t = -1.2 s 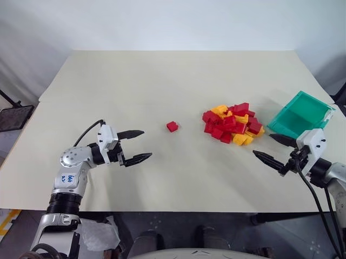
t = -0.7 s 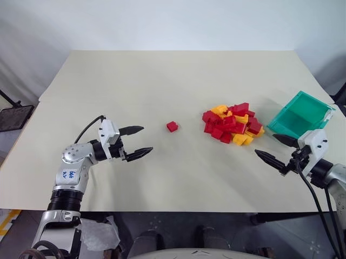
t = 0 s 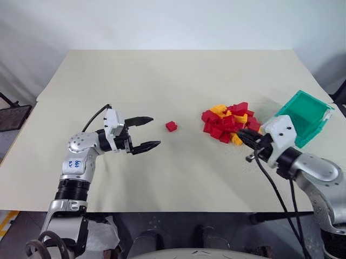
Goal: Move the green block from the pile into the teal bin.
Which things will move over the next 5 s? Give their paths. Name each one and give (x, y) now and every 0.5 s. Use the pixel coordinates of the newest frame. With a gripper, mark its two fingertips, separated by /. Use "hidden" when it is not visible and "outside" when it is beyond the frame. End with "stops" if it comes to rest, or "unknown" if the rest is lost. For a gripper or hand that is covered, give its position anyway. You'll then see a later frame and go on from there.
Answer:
green block: hidden hidden (232, 121) (232, 121) (232, 121) (232, 121) (232, 122) (232, 125) (232, 124) (255, 107) (305, 102)
red sloped block: (240, 108) (238, 106) (246, 87) (256, 78) stops
long yellow block: (240, 118) hidden (249, 97) (248, 96) (248, 96) hidden hidden hidden (248, 96) hidden (249, 96)
long red block: (235, 127) hidden hidden (253, 141) (252, 141) (252, 141) (251, 141) (254, 141) (257, 142) stops
small red block: (254, 127) (252, 125) hidden (269, 137) stops
small yellow block: (256, 131) (254, 128) (248, 128) (249, 127) (249, 126) (249, 126) (249, 126) (251, 129) (253, 132) (254, 126) (254, 126)
left gripper: (154, 119)/(161, 142) (159, 111)/(165, 135) (163, 110)/(168, 134) (164, 112)/(169, 136) (165, 113)/(171, 137) (164, 114)/(170, 138) (162, 114)/(169, 138) (162, 114)/(169, 138) (162, 114)/(170, 138) (170, 110)/(177, 134) (185, 101)/(194, 125)
right gripper: (238, 131)/(237, 133) (215, 121)/(215, 124) (234, 115)/(234, 118) (243, 107)/(243, 111) (238, 107)/(229, 122) (232, 110)/(222, 125) (229, 112)/(223, 130) (230, 117)/(225, 133) (230, 117)/(227, 131) (254, 103)/(250, 113) (302, 97)/(296, 107)

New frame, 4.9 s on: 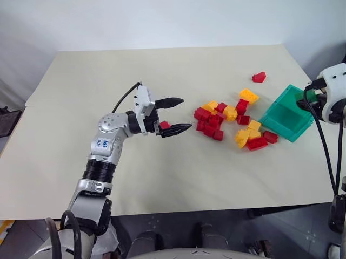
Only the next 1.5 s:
green block: (305, 98) (301, 109) (296, 118) (294, 124)
left gripper: (184, 100)/(192, 125) (172, 108)/(181, 130) (155, 116)/(164, 138) (136, 123)/(145, 142)
right gripper: (302, 94)/(296, 103) (285, 105)/(279, 120) (264, 116)/(257, 136) (250, 128)/(245, 153)

